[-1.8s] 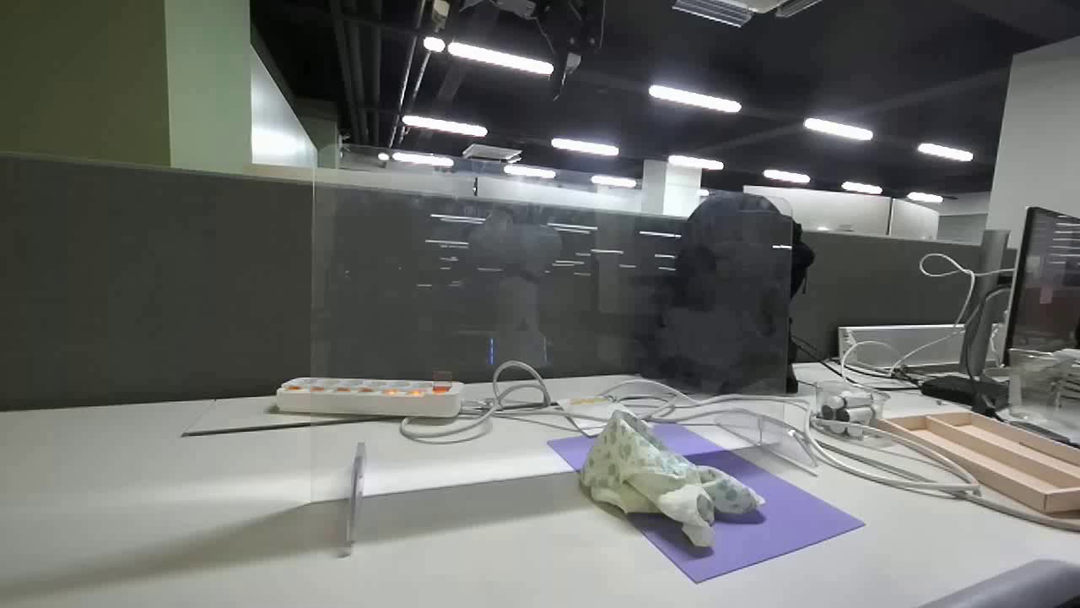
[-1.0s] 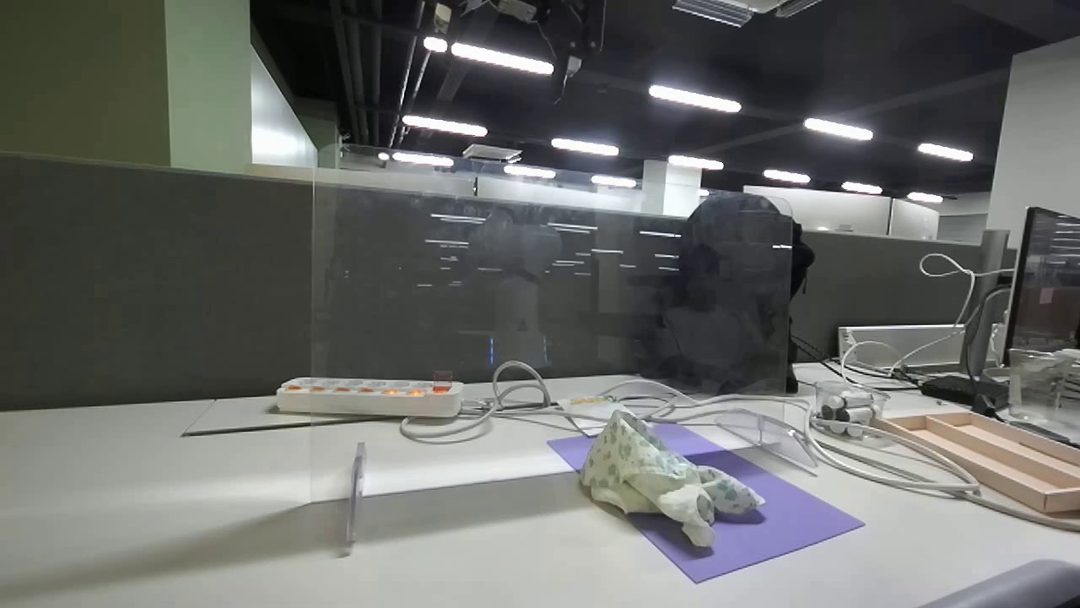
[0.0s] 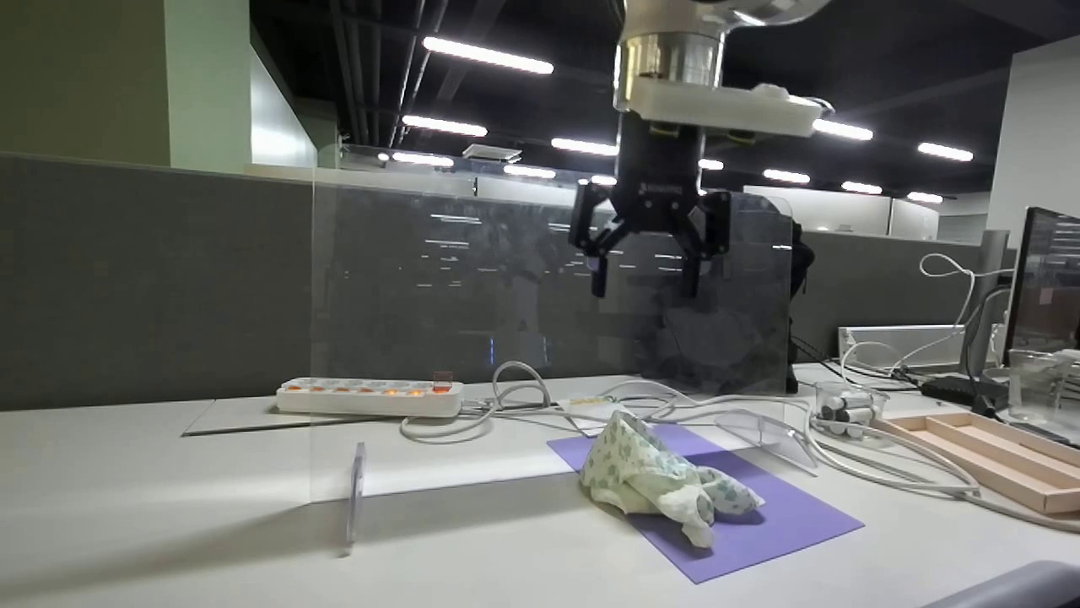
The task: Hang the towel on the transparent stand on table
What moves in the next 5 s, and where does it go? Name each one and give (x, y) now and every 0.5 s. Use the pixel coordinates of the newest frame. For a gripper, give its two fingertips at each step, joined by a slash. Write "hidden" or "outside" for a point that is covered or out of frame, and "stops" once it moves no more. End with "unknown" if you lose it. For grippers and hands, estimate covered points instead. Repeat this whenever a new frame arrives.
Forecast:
gripper: (681, 293)/(600, 292) (697, 308)/(616, 308) (712, 354)/(635, 352) (724, 427)/(647, 424) (696, 439)/(626, 438) (678, 433)/(612, 434) (624, 446)/(588, 444) (591, 440)/(590, 440) (645, 439)/(621, 435) (650, 427)/(591, 413) (666, 445)/(595, 427)

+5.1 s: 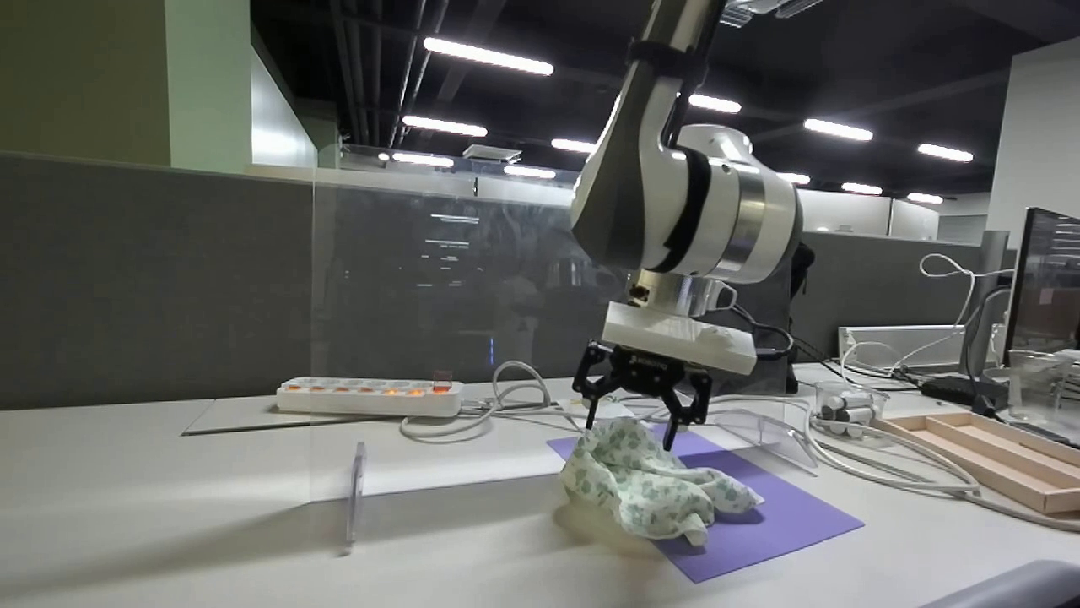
green patterned towel: (650, 485) (650, 485) (650, 485) (650, 488) (648, 485) (638, 461) (627, 437) (618, 397) (611, 348) (587, 288) (553, 221)
gripper: (665, 445)/(594, 427) (663, 444)/(592, 426) (649, 442)/(579, 421) (643, 454)/(604, 443) (622, 460)/(620, 460) (599, 437)/(598, 436) (584, 347)/(584, 346) (604, 258)/(603, 257) (610, 185)/(609, 185) (574, 175)/(573, 174) (541, 96)/(540, 96)

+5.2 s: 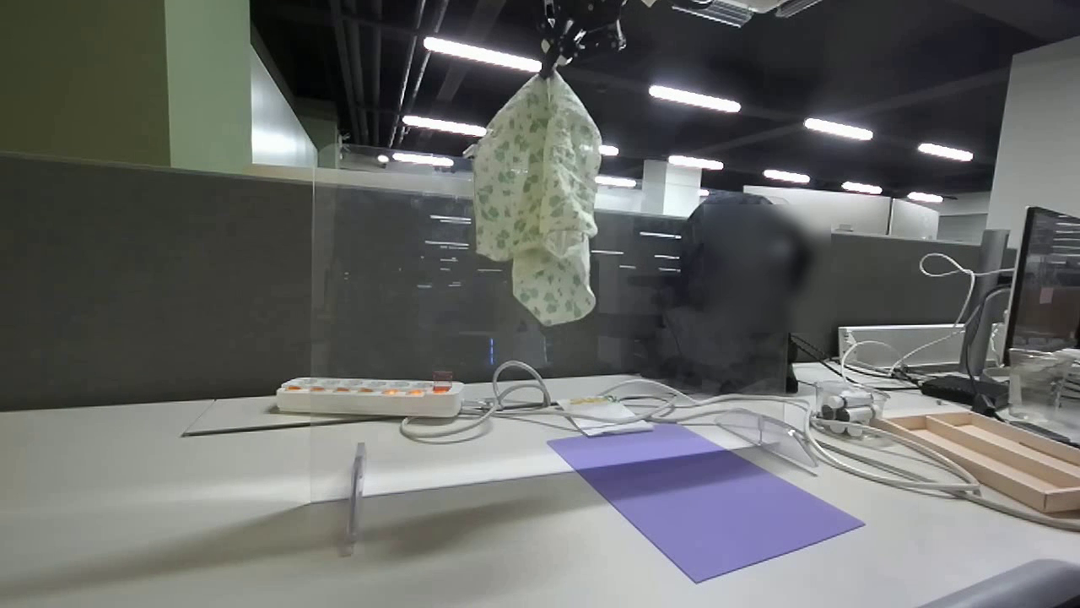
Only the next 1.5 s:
green patterned towel: (540, 194) (561, 175) (572, 177) (581, 232)
gripper: (544, 74)/(544, 73) (564, 65)/(564, 65) (579, 76)/(579, 75) (576, 80)/(575, 79)

